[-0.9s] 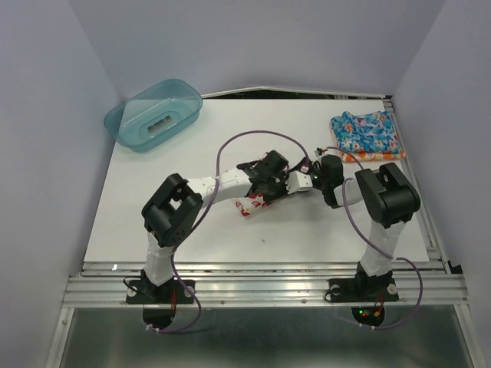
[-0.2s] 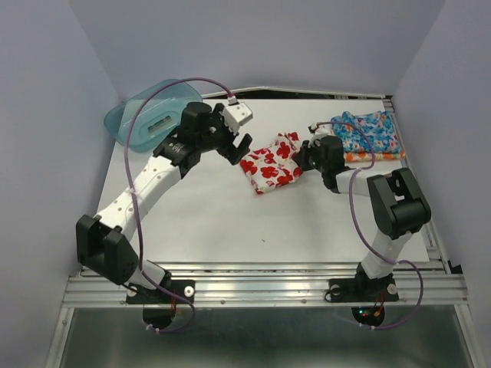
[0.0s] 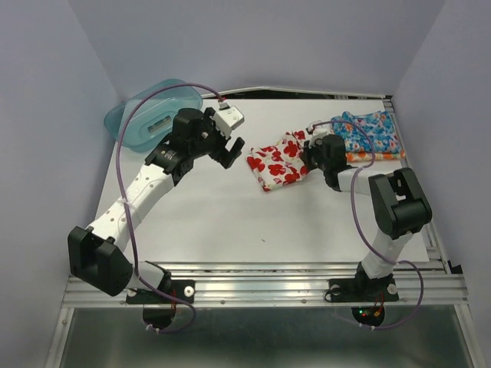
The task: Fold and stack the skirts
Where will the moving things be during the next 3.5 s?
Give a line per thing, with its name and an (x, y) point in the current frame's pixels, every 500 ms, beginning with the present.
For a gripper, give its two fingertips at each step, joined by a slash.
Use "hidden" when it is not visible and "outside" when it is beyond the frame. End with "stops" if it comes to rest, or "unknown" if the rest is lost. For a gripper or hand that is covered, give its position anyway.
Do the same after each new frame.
white skirt with red flowers: (278, 162) (311, 135) (331, 122) (345, 115) (359, 115) (364, 122) (366, 125) (367, 126)
robot's left gripper: (222, 132)/(240, 152) (218, 144)/(235, 162) (220, 146)/(236, 163) (220, 144)/(236, 161) (221, 143)/(237, 160) (222, 144)/(238, 161) (220, 145)/(236, 162) (209, 148)/(228, 162)
robot's right gripper: (303, 154)/(303, 154) (330, 123)/(330, 123) (348, 108)/(348, 108) (362, 100)/(362, 100) (379, 109)/(379, 109) (388, 123)/(388, 123) (386, 120)/(401, 124) (385, 126)/(408, 129)

